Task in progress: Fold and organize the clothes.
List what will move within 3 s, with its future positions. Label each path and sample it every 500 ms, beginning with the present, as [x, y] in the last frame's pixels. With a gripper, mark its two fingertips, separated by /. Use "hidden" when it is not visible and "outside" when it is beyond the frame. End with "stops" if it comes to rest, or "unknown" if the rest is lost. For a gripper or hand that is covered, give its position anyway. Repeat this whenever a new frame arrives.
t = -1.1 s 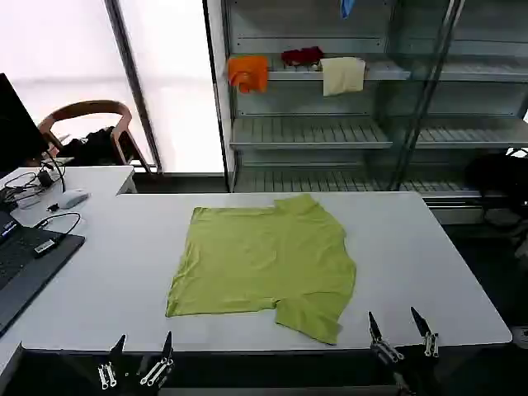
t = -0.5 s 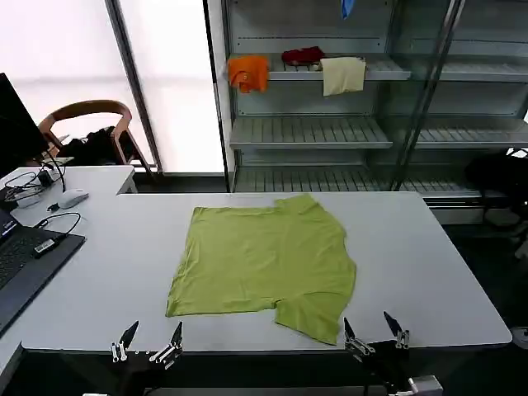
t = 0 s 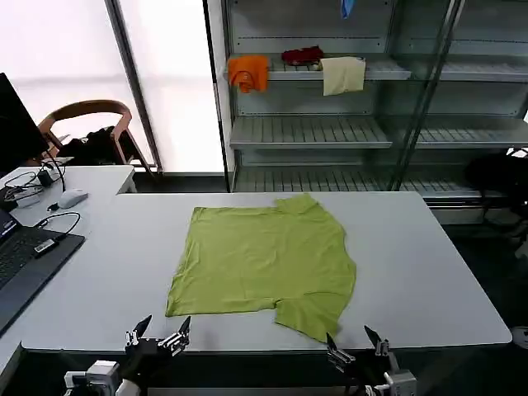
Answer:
robot's left gripper: [157, 313]/[189, 314] [159, 304]/[189, 304] [168, 302]/[180, 301] [175, 308]/[176, 308] [179, 304]/[179, 304] [176, 285]/[176, 285] [171, 260]/[171, 260]
robot's right gripper: [326, 327]/[358, 320] [319, 325]/[350, 318] [326, 318]/[327, 318] [323, 316]/[323, 316] [325, 306]/[325, 306] [329, 292]/[329, 292] [332, 276]/[332, 276]

